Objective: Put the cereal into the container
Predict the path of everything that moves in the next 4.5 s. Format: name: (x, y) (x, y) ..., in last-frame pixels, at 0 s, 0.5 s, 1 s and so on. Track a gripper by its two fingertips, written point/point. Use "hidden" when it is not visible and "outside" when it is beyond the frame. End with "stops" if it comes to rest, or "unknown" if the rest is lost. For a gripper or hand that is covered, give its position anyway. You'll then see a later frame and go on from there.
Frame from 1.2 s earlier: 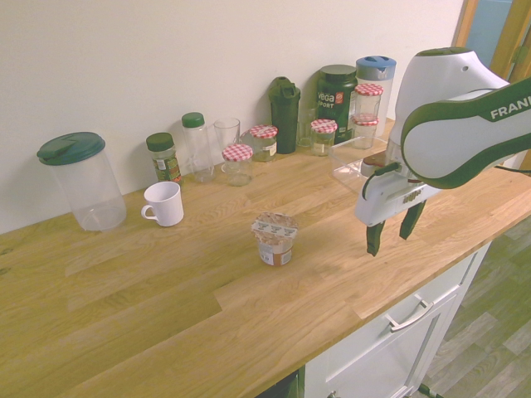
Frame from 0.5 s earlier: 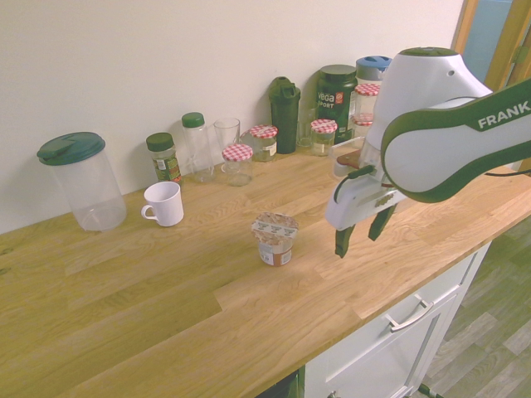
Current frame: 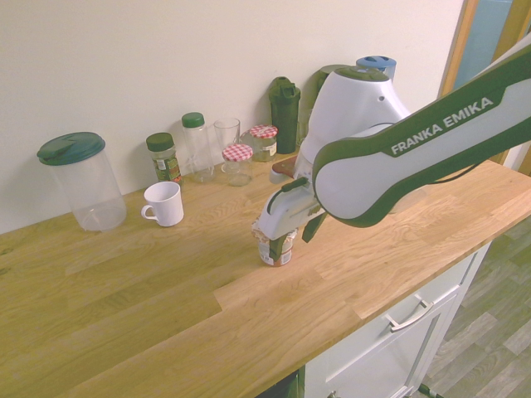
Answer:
small cereal cup: (275, 239) (272, 239) (268, 239) (265, 239) (269, 226) (301, 177) (354, 142) (383, 147) (379, 160) (378, 166)
robot gripper: (275, 259)/(305, 241) (268, 257)/(298, 237) (259, 258)/(289, 236) (250, 259)/(281, 236) (256, 243)/(286, 221) (286, 191)/(319, 173) (340, 153)/(372, 139) (369, 157)/(398, 145) (366, 170)/(393, 160) (366, 177)/(392, 169)

